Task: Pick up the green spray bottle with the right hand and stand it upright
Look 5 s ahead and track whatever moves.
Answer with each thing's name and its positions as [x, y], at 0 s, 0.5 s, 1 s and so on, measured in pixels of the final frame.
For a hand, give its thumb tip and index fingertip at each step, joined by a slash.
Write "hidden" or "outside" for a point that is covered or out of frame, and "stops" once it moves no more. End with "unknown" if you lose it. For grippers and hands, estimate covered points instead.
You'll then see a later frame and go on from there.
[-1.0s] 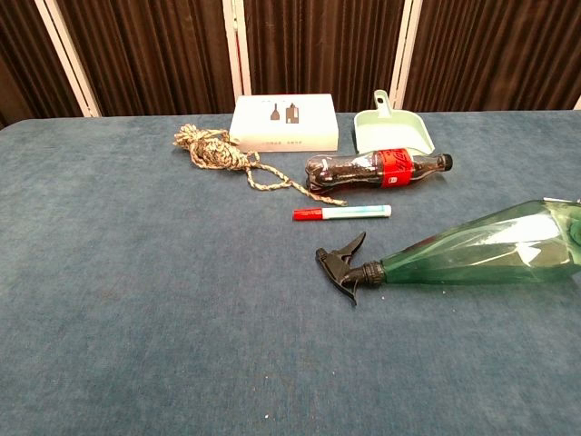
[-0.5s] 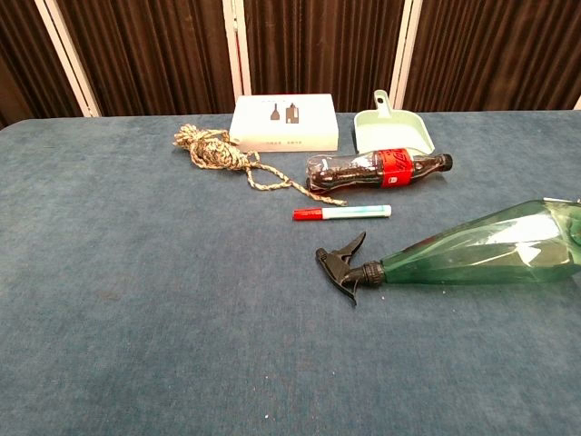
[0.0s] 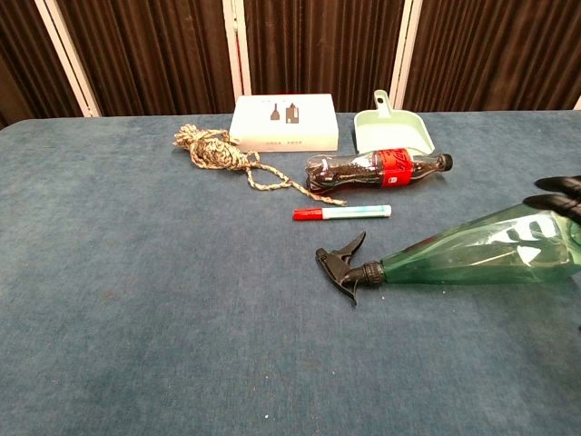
green spray bottle: [474, 253] [474, 253] [474, 253] [475, 252] [478, 245] [460, 178] [488, 114] [510, 125] [511, 152] [513, 168] [515, 173]
right robot hand: [579, 331]/[524, 202] [505, 336]/[442, 233] [467, 316]/[407, 231] [450, 300]/[402, 235] [452, 281]/[415, 234] [442, 207]/[417, 150] [472, 124]/[486, 57] [511, 106]/[545, 61] [514, 130]/[550, 98] [513, 154]/[550, 122] [516, 161]/[554, 128]

